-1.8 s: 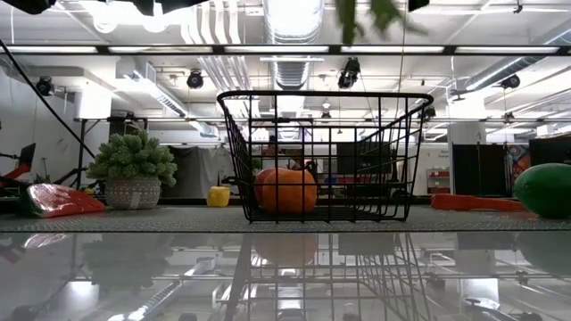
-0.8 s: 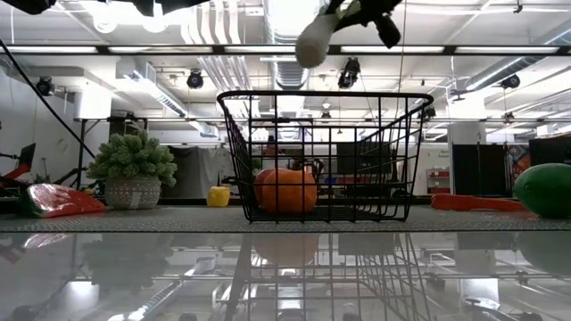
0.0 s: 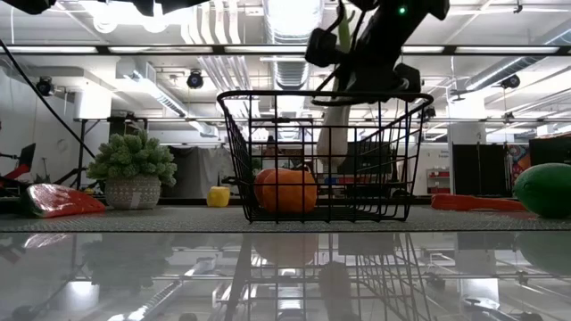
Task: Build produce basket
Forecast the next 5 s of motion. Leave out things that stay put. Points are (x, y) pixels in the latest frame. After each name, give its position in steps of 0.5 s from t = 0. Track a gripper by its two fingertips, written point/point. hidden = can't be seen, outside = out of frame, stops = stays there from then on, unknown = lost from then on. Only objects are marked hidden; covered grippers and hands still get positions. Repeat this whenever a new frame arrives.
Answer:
green and white celery stalk: (339, 91) (335, 95) (334, 101) (334, 103) (335, 113) (337, 123) (348, 125) (363, 130) stops
robot's left gripper: outside outside outside outside outside outside (211, 6)/outside (169, 107)/(182, 89) (50, 162)/(80, 171) (38, 175)/(68, 189) (45, 184)/(75, 197)
robot's right gripper: (344, 100)/(339, 98) (340, 103)/(328, 97) (344, 106)/(329, 99) (344, 109)/(333, 103) (348, 109)/(327, 98) (355, 75)/(335, 60) (373, 32)/(357, 12) (375, 9)/outside outside outside outside

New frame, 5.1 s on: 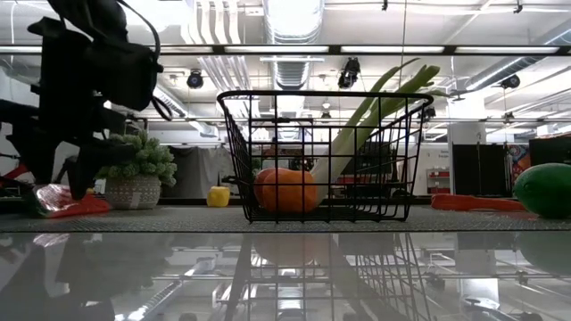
watermelon slice: (66, 202) (82, 202) (101, 175) (121, 148) (140, 121) (171, 145) (203, 169) (200, 167) (197, 164) (190, 159) (166, 143)
robot's left gripper: (49, 184)/(75, 196) (58, 184)/(77, 194) (66, 182)/(71, 184) (76, 169)/(76, 169) (136, 96)/(136, 96) outside (152, 97)/(152, 97) (150, 107)/(150, 107) (172, 124)/(157, 113) (162, 176)/(143, 177) (162, 171)/(158, 171)
robot's right gripper: outside outside outside outside outside outside outside outside (369, 1)/(352, 24) (371, 8)/(354, 31) (368, 5)/(350, 27)

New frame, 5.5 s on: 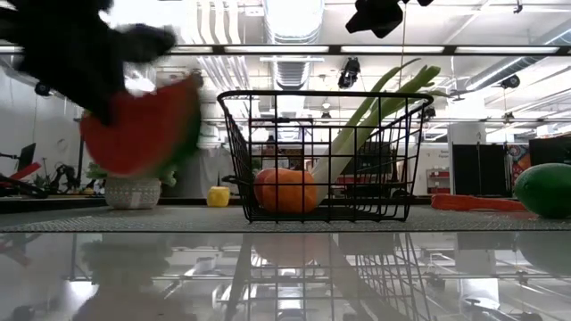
watermelon slice: (143, 127) hidden hidden (300, 36) (306, 62) (314, 94) (321, 151) (332, 187) (339, 188) stops
robot's left gripper: (115, 109)/(110, 109) outside outside (283, 59)/(283, 58) (285, 68)/(285, 67) (291, 98)/(291, 97) (292, 103)/(292, 99) (291, 82)/(290, 78) (292, 25)/(290, 21) (272, 6)/(268, 5) outside
robot's right gripper: (369, 5)/(350, 27) (370, 7)/(349, 25) outside/(364, 9) outside/(386, 7) outside/(389, 7) outside/(390, 7) outside/(390, 8) outside/(389, 7) outside/(383, 21) (413, 63)/(421, 76) (462, 124)/(468, 127)

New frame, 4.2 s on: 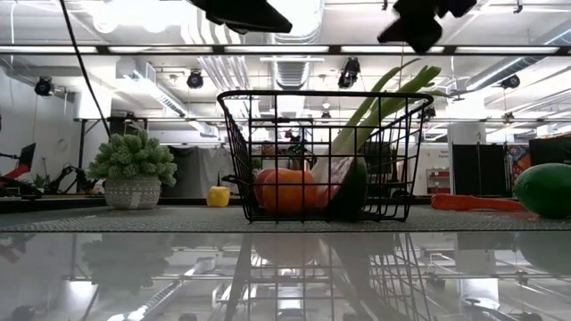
green and white celery stalk: (363, 130) (364, 132) (365, 133) (365, 132) (365, 131) (365, 131) (364, 130) (357, 133) (352, 136) stops
robot's left gripper: (287, 25)/(283, 22) outside outside outside outside stops
robot's right gripper: (392, 12)/(380, 37) (438, 95)/(449, 102) (473, 141)/(479, 142) (466, 167)/(474, 162) (464, 153)/(471, 152) (455, 134)/(463, 138) (463, 171)/(476, 171) (475, 198)/(486, 192) (481, 205)/(489, 199) (479, 197)/(480, 197) (463, 176)/(465, 175)

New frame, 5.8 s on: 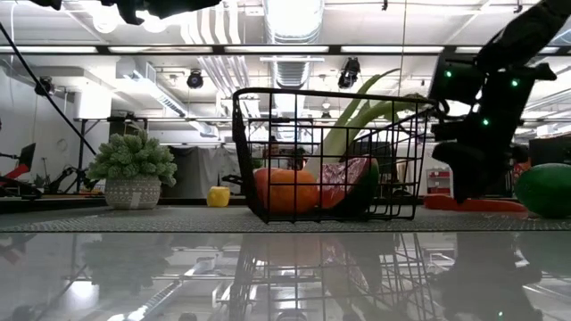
red-orange carrot: (473, 204) (467, 197) (461, 189) (450, 153) (435, 92) (383, 18) (370, 13) (360, 14) (355, 18) (354, 20) (352, 22)
robot's right gripper: (457, 199)/(470, 195) (466, 212)/(474, 210) (452, 196)/(453, 196) (446, 156)/(447, 156) (435, 94)/(436, 94) (384, 19)/(384, 19) outside outside/(346, 1) (343, 9)/(342, 10) stops

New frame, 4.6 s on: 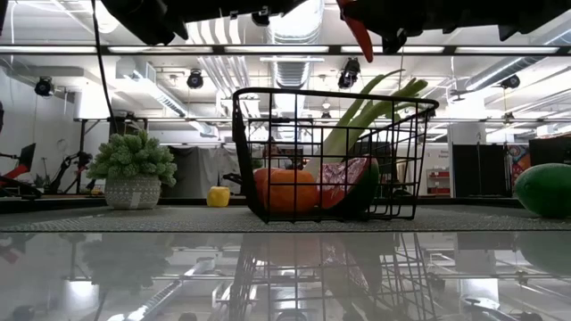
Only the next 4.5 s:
watermelon slice: (348, 187) (348, 187) (348, 187) (348, 187) (348, 187) (353, 187) (368, 186) stops
red-orange carrot: (353, 21) (352, 23) (316, 77) (289, 119) (285, 120) (287, 142) (314, 203) stops
robot's left gripper: outside outside (322, 33)/(326, 30) (296, 83)/(299, 81) (292, 69)/(294, 66) (286, 73)/(289, 66) (277, 44)/(279, 41) (228, 105)/(237, 105) (216, 160)/(225, 162) (209, 167)/(224, 170)
robot's right gripper: (343, 10)/(342, 11) (343, 8)/(341, 15) (355, 0)/(351, 18) outside/(357, 17) (362, 1)/(357, 20) (363, 5)/(358, 23) (363, 8)/(358, 26) stops

